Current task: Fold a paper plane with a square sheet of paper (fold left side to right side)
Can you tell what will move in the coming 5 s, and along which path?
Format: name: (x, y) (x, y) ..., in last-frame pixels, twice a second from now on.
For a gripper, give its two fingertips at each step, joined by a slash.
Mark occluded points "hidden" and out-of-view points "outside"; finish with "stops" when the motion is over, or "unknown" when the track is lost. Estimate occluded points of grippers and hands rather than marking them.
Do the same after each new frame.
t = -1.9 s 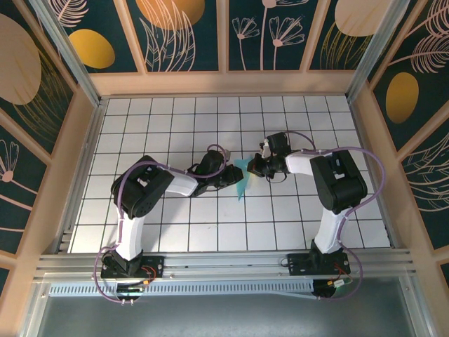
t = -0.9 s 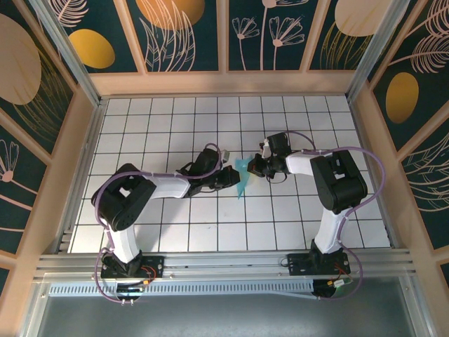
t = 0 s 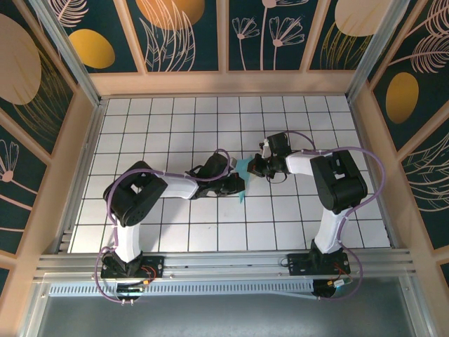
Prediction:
robot's right gripper: (248, 171)/(248, 171) (248, 171)/(248, 171) (252, 167)/(252, 167) (249, 175)/(249, 175) (244, 172)/(244, 172) (246, 172)/(246, 172) (249, 168)/(249, 168) (257, 157)/(258, 157) (265, 152)/(265, 152) (245, 172)/(245, 172) (244, 177)/(244, 177)

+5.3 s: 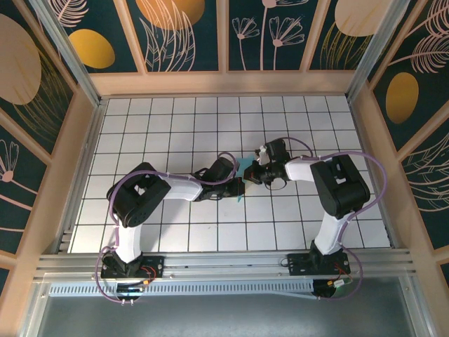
robot's left gripper: (243, 190)/(243, 190) (243, 190)/(243, 190) (244, 186)/(244, 185) (245, 193)/(245, 193) (244, 195)/(245, 195) (244, 198)/(244, 198) (243, 199)/(244, 199) (243, 200)/(243, 200) (243, 201)/(243, 201) (241, 203)/(242, 203) (238, 204)/(238, 204)

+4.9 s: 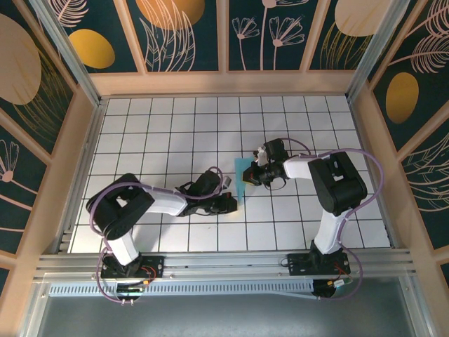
robot's left gripper: (237, 208)/(237, 208) (245, 192)/(245, 192) (241, 196)/(241, 196) (240, 196)/(240, 196) (240, 196)/(240, 196) (248, 186)/(248, 186) (249, 189)/(249, 189) (245, 196)/(245, 196) (244, 198)/(244, 198) (243, 208)/(243, 208) (246, 188)/(246, 188)
robot's right gripper: (243, 181)/(243, 181) (243, 181)/(243, 181) (242, 181)/(243, 181) (244, 174)/(244, 174) stops

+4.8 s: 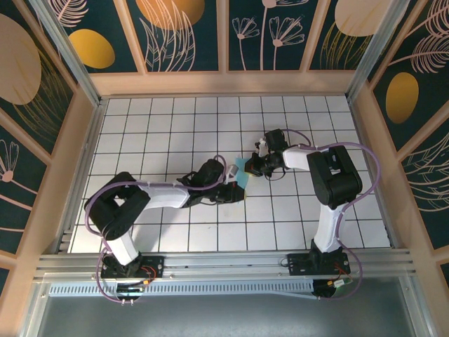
blue paper plane: (243, 176) (243, 176) (243, 176) (243, 176) (244, 174) (246, 172) (246, 172) (241, 157) (220, 163) (225, 166) (230, 168)
robot's left gripper: (245, 197)/(245, 197) (247, 191)/(247, 191) (246, 193)/(246, 193) (243, 203)/(243, 203) (234, 194)/(234, 194) (204, 171)/(212, 169) (197, 172)/(206, 170) (184, 164)/(197, 159) (171, 158)/(185, 151) (176, 164)/(190, 156) (178, 166)/(191, 158)
robot's right gripper: (245, 172)/(245, 172) (245, 172)/(245, 172) (245, 172)/(245, 172) (245, 172)/(245, 172) (245, 162)/(250, 164) (242, 163)/(255, 164) (246, 171)/(252, 171) (247, 156)/(247, 156) (226, 162)/(226, 162) (233, 170)/(233, 170) (237, 170)/(240, 171)

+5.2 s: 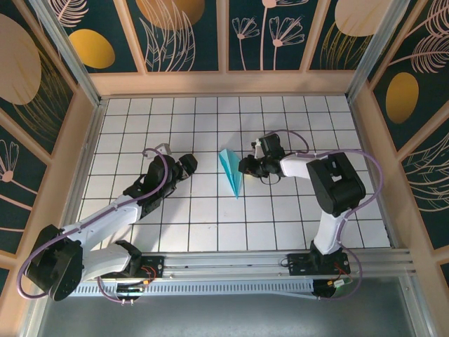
blue paper plane: (232, 169) (232, 169) (232, 169) (232, 169) (232, 169) (232, 168) (239, 132) (246, 138) stops
robot's left gripper: (177, 166)/(191, 158) (171, 170)/(187, 161) (165, 174)/(181, 165) (162, 175)/(179, 166) (162, 176)/(179, 166) (162, 176)/(178, 166) (160, 177)/(178, 168) (161, 179)/(179, 170) (162, 179)/(180, 170) (162, 178)/(181, 169) (163, 172)/(183, 163)
robot's right gripper: (239, 169)/(244, 171) (242, 160)/(253, 161) (231, 174)/(242, 172) (231, 179)/(238, 178) (233, 180)/(236, 180) (235, 178)/(235, 178) (240, 142)/(240, 142) (246, 146)/(246, 146) (246, 147)/(247, 147) (243, 147)/(250, 147) (243, 147)/(252, 147)

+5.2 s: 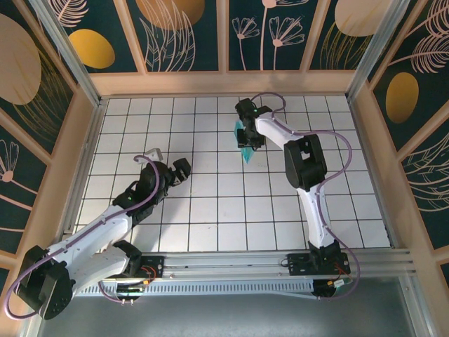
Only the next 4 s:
robot's left gripper: (163, 171)/(183, 162) (162, 170)/(184, 161) (146, 163)/(168, 151) (124, 158)/(147, 145) (117, 162)/(141, 150) (116, 161)/(141, 151) (116, 158)/(142, 151) (121, 152)/(147, 148) (119, 156)/(144, 152)
robot's right gripper: (243, 147)/(252, 147) (242, 146)/(253, 145) (254, 137)/(274, 138) (293, 137)/(316, 146) (307, 152)/(330, 161) (307, 155)/(330, 162) (303, 156)/(327, 160) (306, 150)/(330, 154) (306, 150)/(330, 154)

